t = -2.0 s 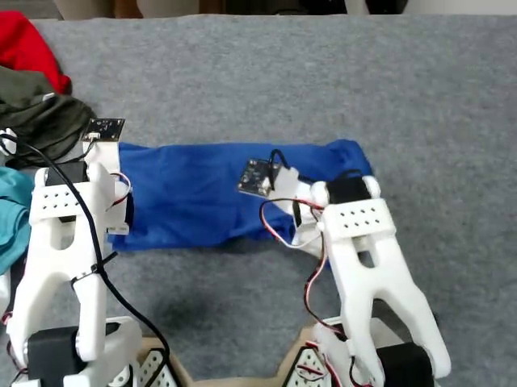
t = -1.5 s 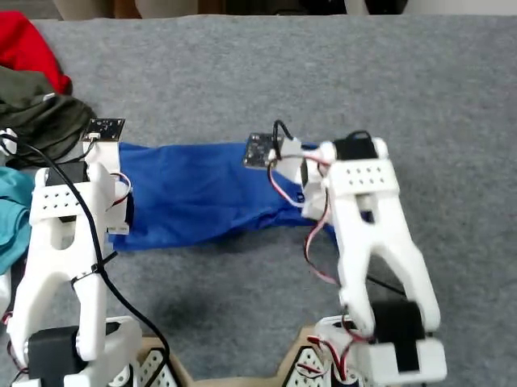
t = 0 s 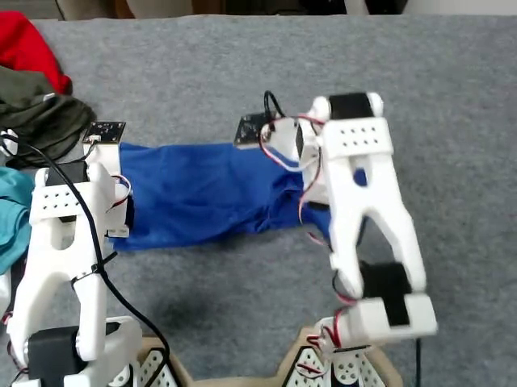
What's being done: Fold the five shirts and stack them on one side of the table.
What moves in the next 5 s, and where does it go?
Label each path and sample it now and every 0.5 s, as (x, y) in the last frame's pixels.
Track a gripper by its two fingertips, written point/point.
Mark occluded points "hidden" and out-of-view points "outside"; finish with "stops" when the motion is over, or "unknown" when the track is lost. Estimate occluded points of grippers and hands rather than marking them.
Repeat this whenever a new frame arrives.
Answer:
right gripper: (307, 195)/(309, 188) (317, 210)/(323, 195) (329, 214)/(338, 194) (339, 202)/(351, 183) (336, 222)/(355, 207) (327, 231)/(349, 219) (329, 222)/(347, 213) (334, 210)/(346, 204) (339, 198)/(345, 195) (349, 159)/(355, 156) (343, 151)/(352, 147)

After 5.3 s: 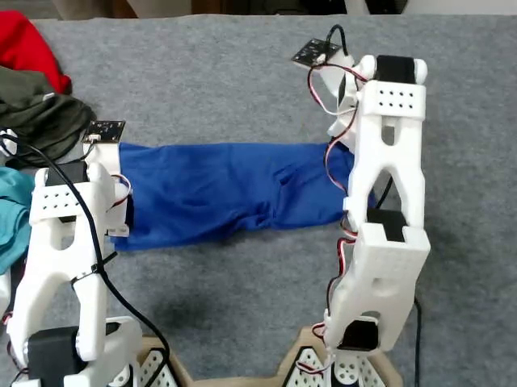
blue shirt: (238, 190) (238, 190) (238, 190) (234, 191) (211, 189) (217, 188) (248, 187) (267, 186) (270, 184) (273, 183) (275, 183)
left gripper: (129, 214)/(122, 214) (122, 206)/(113, 206) (141, 193)/(112, 199) (132, 190)/(117, 194) (102, 173)/(95, 175) (141, 164)/(134, 164) (234, 165)/(228, 164) (298, 166)/(292, 165) (313, 169)/(306, 168) (308, 166)/(300, 165) (277, 155)/(270, 155)
right gripper: (340, 146)/(350, 141) (353, 167)/(371, 156) (387, 225)/(406, 214) (385, 230)/(405, 219) (385, 230)/(405, 219) (408, 242)/(428, 234) (436, 270)/(457, 266) (446, 291)/(468, 291) (442, 293)/(464, 293) (434, 289)/(455, 287) (417, 279)/(438, 271)

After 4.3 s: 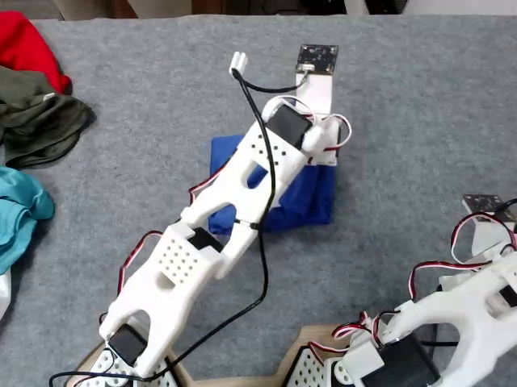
blue shirt: (272, 184) (274, 183) (276, 182) (275, 182) (278, 185) (283, 186) (280, 183) (271, 178) (268, 177) (268, 179) (266, 181)
left gripper: (321, 170)/(312, 169) (290, 159)/(282, 159) (258, 148)/(252, 148) (225, 150)/(219, 151) (220, 148)/(213, 149) (225, 141)/(218, 142) (223, 142)/(217, 143) (217, 149)/(210, 150) (220, 141)/(214, 142) (220, 173)/(214, 174) (217, 207)/(211, 207)
right gripper: (440, 293)/(462, 293) (424, 283)/(445, 278) (407, 273)/(427, 262) (334, 214)/(354, 203) (334, 224)/(342, 221) (342, 210)/(349, 207) (345, 196)/(351, 193) (343, 183)/(349, 179) (320, 155)/(326, 151) (299, 149)/(306, 146) (304, 146)/(311, 143)

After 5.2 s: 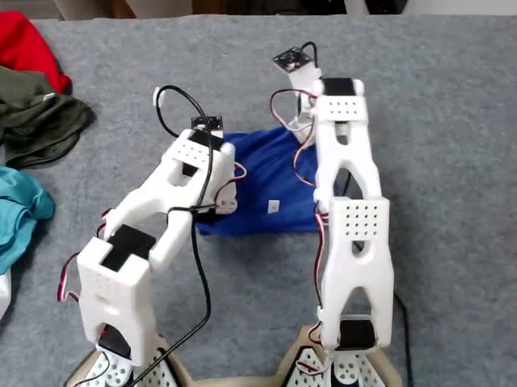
blue shirt: (265, 181) (267, 179) (267, 179) (266, 180) (266, 182) (267, 182) (269, 183) (269, 179) (270, 174) (269, 169) (267, 167)
left gripper: (216, 219)/(209, 219) (210, 180)/(204, 180) (220, 139)/(214, 140) (218, 149)/(212, 150) (216, 147)/(210, 148) (217, 144)/(210, 145) (218, 141)/(211, 142) (216, 146)/(210, 147) (213, 156)/(206, 156) (209, 163)/(202, 163) (207, 168)/(200, 167)
right gripper: (309, 145)/(315, 142) (317, 131)/(323, 128) (321, 139)/(328, 136) (322, 180)/(328, 177) (319, 211)/(325, 208) (318, 206)/(324, 202) (317, 200)/(323, 197) (319, 196)/(325, 193) (323, 193)/(329, 190) (325, 176)/(332, 173) (328, 148)/(334, 144)

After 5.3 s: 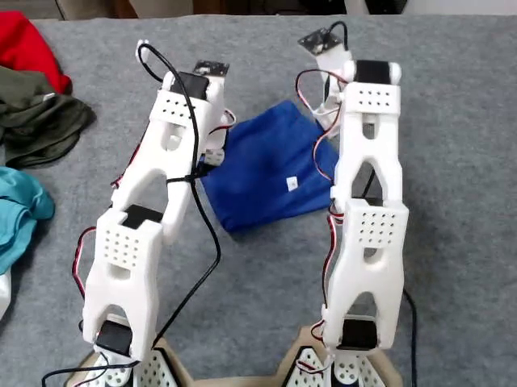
left gripper: (208, 173)/(201, 172) (201, 166)/(195, 165) (199, 164)/(192, 164) (194, 164)/(187, 164) (194, 171)/(187, 171) (204, 190)/(197, 188) (198, 200)/(191, 199) (188, 209)/(181, 207) (178, 217)/(171, 215) (169, 223)/(162, 222) (167, 224)/(160, 223)
right gripper: (330, 138)/(336, 135) (327, 159)/(334, 157) (328, 185)/(335, 182) (333, 200)/(340, 197) (338, 199)/(344, 198) (340, 187)/(347, 187) (332, 188)/(340, 190) (321, 191)/(332, 197) (311, 192)/(324, 202) (302, 181)/(318, 198) (295, 181)/(312, 201)

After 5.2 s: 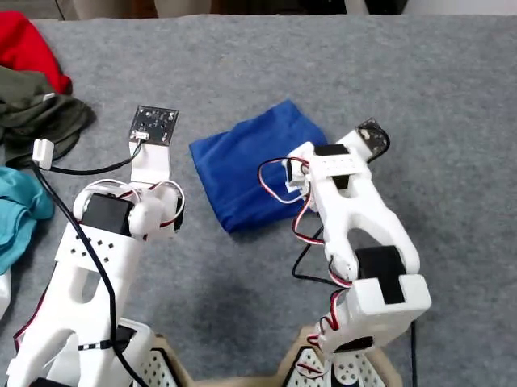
blue shirt: (267, 167) (271, 167) (271, 165) (313, 168) (448, 221) (505, 265) (510, 290) (514, 310) stops
left gripper: (167, 224)/(160, 223) (167, 224)/(160, 223) (167, 224)/(160, 223) (167, 224)/(160, 223) (167, 225)/(159, 224) (166, 226)/(159, 225) (165, 227)/(158, 226) (164, 227)/(157, 227) (153, 224)/(145, 223) (103, 208)/(96, 209) (86, 200)/(79, 200)
right gripper: (292, 182)/(310, 202) (314, 192)/(319, 198) (317, 182)/(321, 188) (360, 163)/(364, 168) (474, 247)/(475, 254) outside outside outside outside outside (386, 189)/(410, 190)

